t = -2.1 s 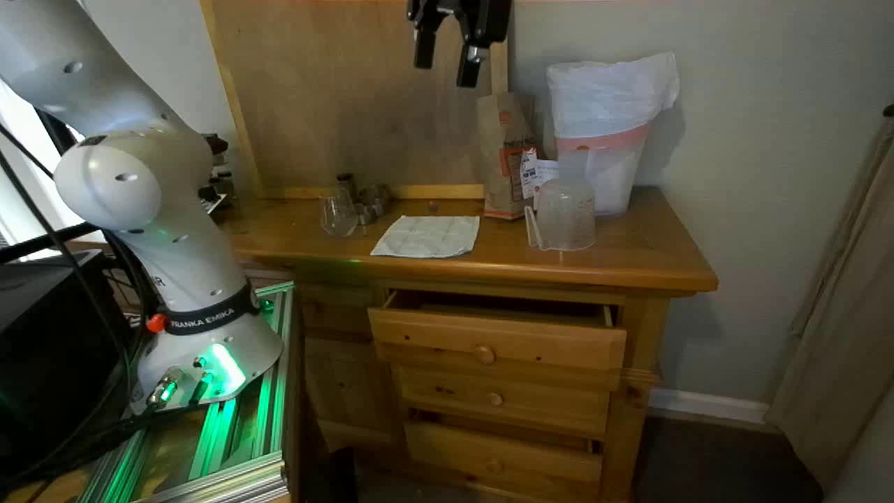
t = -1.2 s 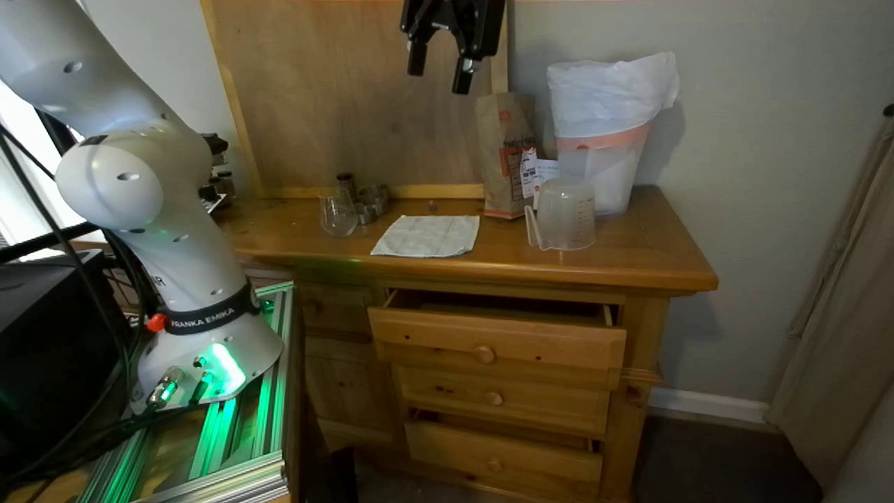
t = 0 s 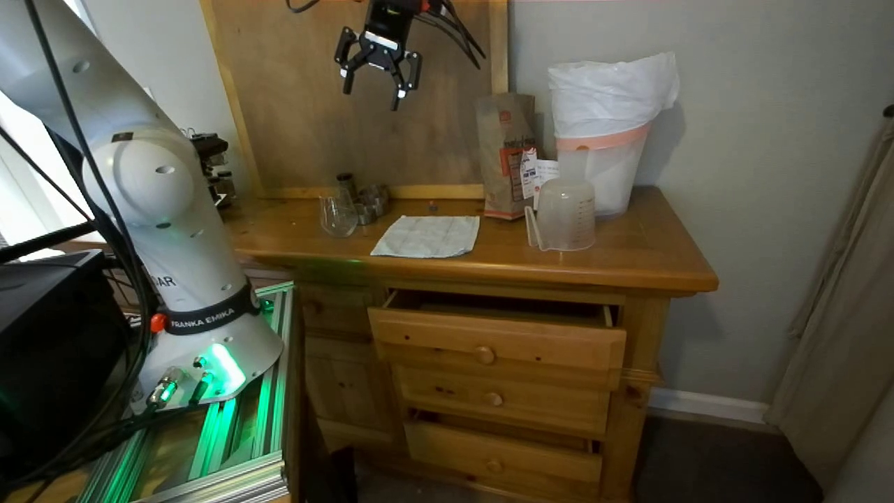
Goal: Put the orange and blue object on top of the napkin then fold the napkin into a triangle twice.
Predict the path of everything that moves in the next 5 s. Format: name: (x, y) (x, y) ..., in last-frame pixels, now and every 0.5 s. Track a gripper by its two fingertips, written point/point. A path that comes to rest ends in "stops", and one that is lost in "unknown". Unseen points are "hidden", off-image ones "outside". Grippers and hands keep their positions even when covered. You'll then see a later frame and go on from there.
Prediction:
gripper: (393, 110)/(350, 95) (389, 112)/(349, 100) (387, 129)/(353, 125) (389, 152)/(357, 146) (395, 160)/(365, 154) (414, 179)/(387, 173) (425, 196)/(400, 191) (431, 202)/(407, 197) (439, 205)/(417, 200) (439, 206)/(423, 202) (438, 206)/(426, 204)

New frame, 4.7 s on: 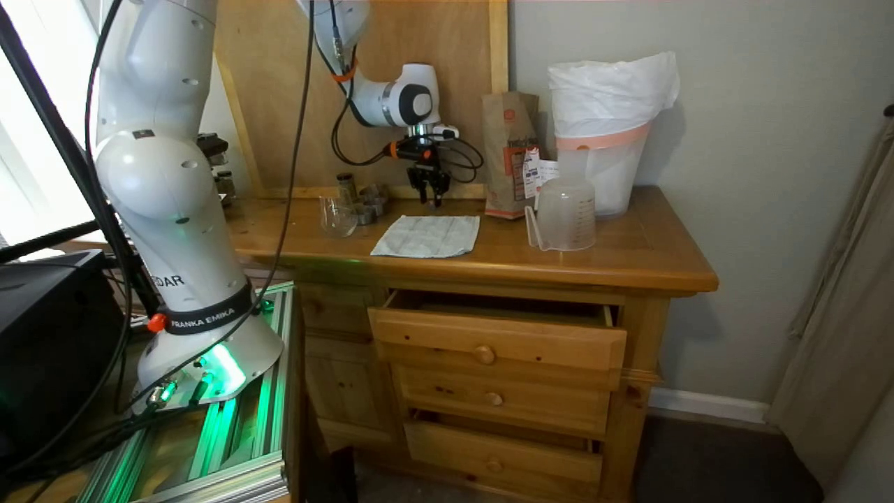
gripper: (438, 206)/(425, 203) (438, 206)/(426, 204) (437, 207)/(427, 205) (436, 207)/(428, 205) (436, 207)/(430, 205) (439, 207)/(433, 205) (442, 204)/(437, 203) (444, 198)/(441, 197) (446, 192)/(442, 192) (446, 193)/(440, 192) (451, 200)/(434, 196)

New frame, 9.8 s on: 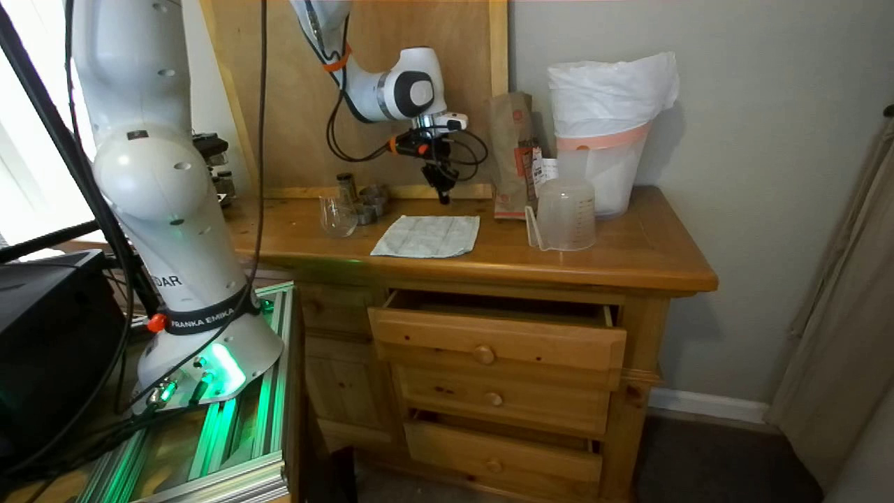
small orange and blue object: (447, 203) (443, 212) (438, 222) stops
gripper: (446, 203)/(445, 203) (444, 215)/(443, 214) (438, 224)/(437, 224) (434, 225)/(433, 224) (433, 226)/(427, 223) (434, 220)/(421, 213) (421, 202)/(406, 193) (408, 202)/(392, 193) (410, 209)/(393, 202) (414, 215)/(398, 209) (416, 216)/(399, 210)

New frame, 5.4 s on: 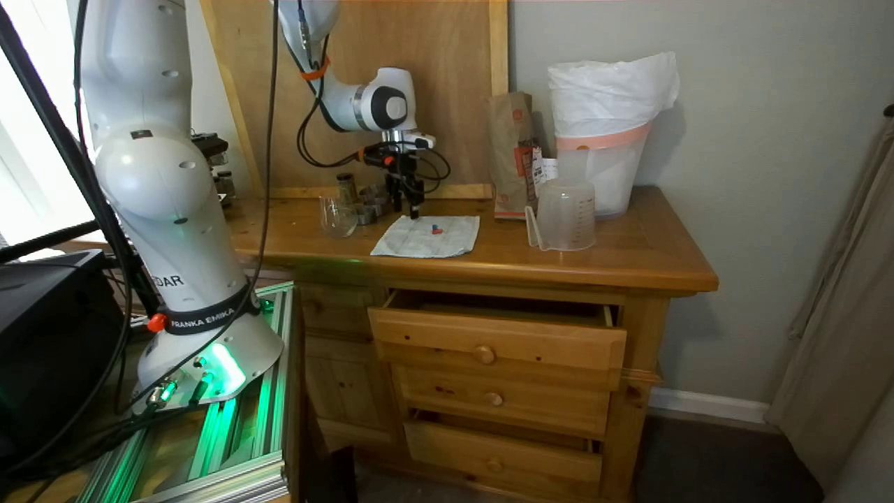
gripper: (415, 218)/(400, 213) (412, 220)/(402, 217) (410, 221)/(403, 218) (415, 217)/(414, 217) (420, 208)/(420, 208) (422, 204)/(422, 203) (428, 205)/(428, 205) (431, 208)/(430, 208) (435, 207)/(434, 207) (448, 225)/(447, 225) (450, 229)/(450, 229)

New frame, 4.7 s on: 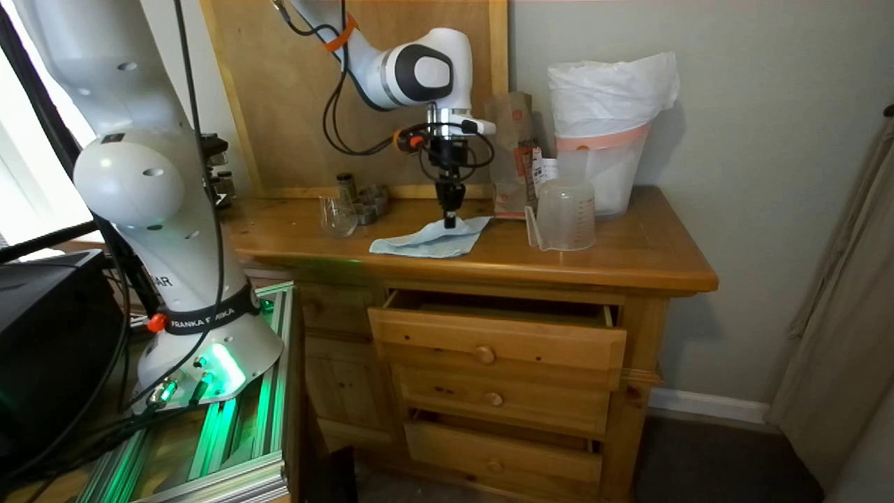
gripper: (451, 227)/(450, 227) (449, 232)/(448, 232) (453, 238)/(446, 233) (457, 234)/(446, 226) (455, 211)/(444, 203) (470, 206)/(455, 196) (483, 215)/(466, 204) (492, 219)/(476, 211) (492, 222)/(484, 219) (490, 215)/(489, 214) (479, 204)/(478, 204)

